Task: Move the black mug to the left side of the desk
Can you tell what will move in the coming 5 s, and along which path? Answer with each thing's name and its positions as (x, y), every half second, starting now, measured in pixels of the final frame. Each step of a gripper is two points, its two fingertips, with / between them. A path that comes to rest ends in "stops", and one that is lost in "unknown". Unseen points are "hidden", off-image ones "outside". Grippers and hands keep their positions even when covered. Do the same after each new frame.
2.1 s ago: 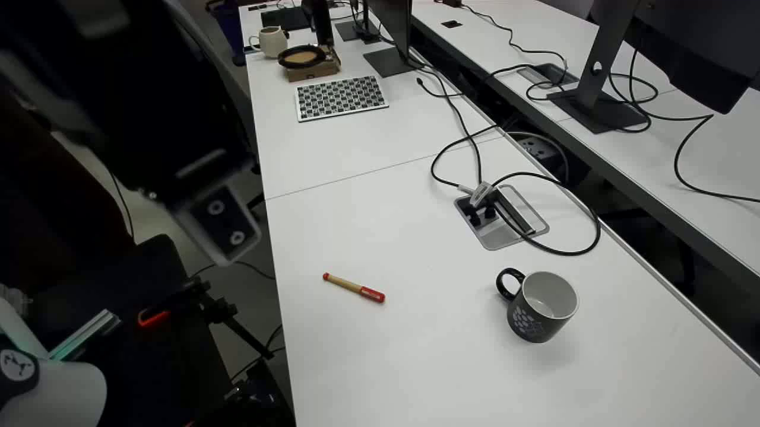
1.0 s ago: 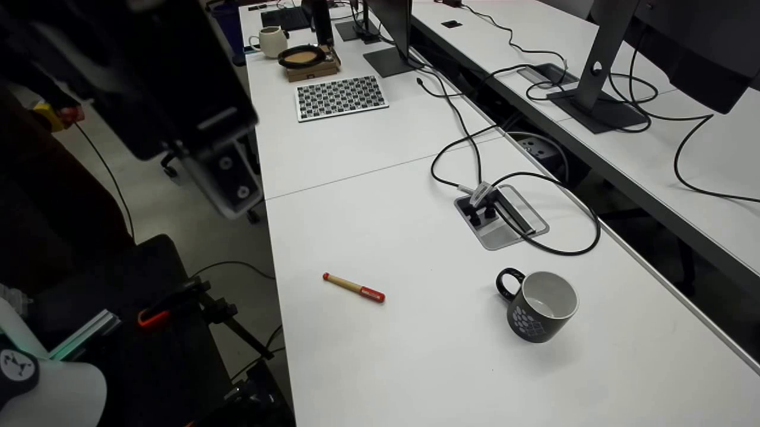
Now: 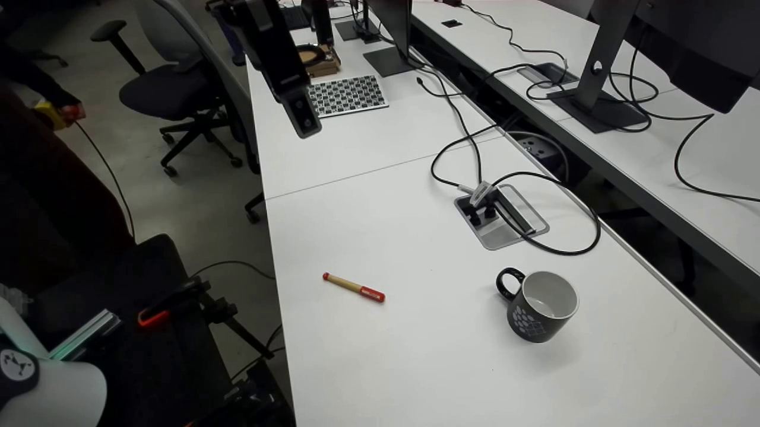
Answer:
gripper: (315, 132)/(292, 101) (313, 129)/(292, 97) (307, 104)/(301, 71) (362, 92)/(364, 57) (446, 127)/(456, 95) (445, 134)/(458, 103) (432, 171)/(456, 137) (438, 205)/(463, 169) (445, 223)/(467, 190) (446, 226)/(470, 193) (458, 238)/(486, 207)

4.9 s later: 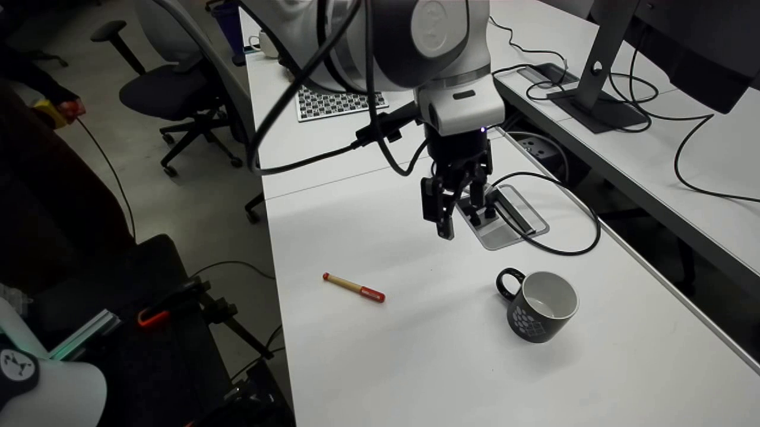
black mug: (539, 306) (539, 306) (539, 306) (539, 306) (539, 306) (538, 307) (536, 309) (534, 310) (532, 306) (525, 293) (509, 278)
gripper: (450, 237)/(478, 206) (477, 244)/(505, 214) (483, 261)/(514, 233) (493, 279)/(526, 253) (493, 288)/(526, 264) (490, 289)/(525, 267) (498, 291)/(517, 279) (504, 288)/(510, 284) (503, 287)/(510, 283) (495, 274)/(501, 269) (480, 266)/(484, 260)

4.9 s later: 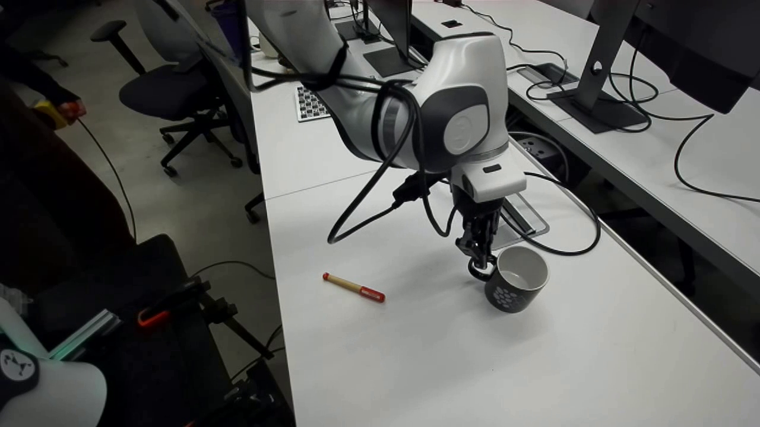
black mug: (512, 279) (494, 274) (475, 257) (462, 244) (460, 241) (459, 238) (450, 223) (420, 198) (403, 186) (397, 186) (392, 186)
gripper: (483, 267)/(486, 261) (465, 268)/(467, 261) (449, 260)/(448, 254) (442, 247)/(438, 241) (443, 247)/(439, 242) (443, 247)/(439, 242) (439, 232)/(434, 228) (419, 211)/(413, 209) (390, 185)/(383, 184) (387, 195)/(380, 194) (388, 196)/(382, 195)

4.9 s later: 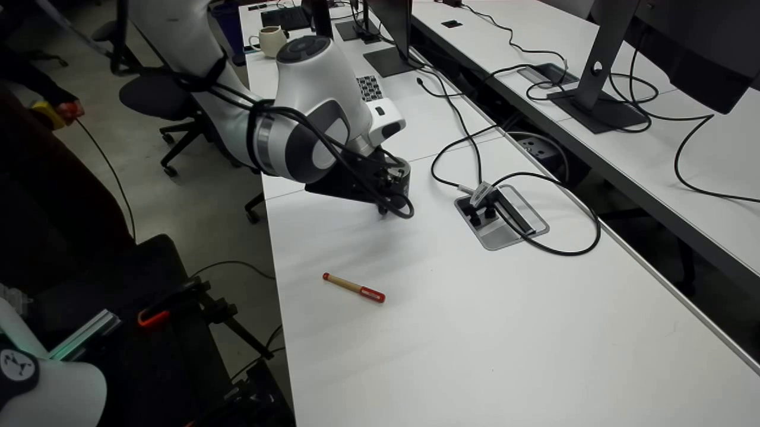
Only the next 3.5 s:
gripper: (388, 196)/(381, 195) (390, 196)/(382, 195) (401, 199)/(373, 195) (422, 185)/(385, 181) (448, 165)/(406, 162) (463, 166)/(418, 163) (490, 178)/(442, 168) (504, 174)/(461, 155)

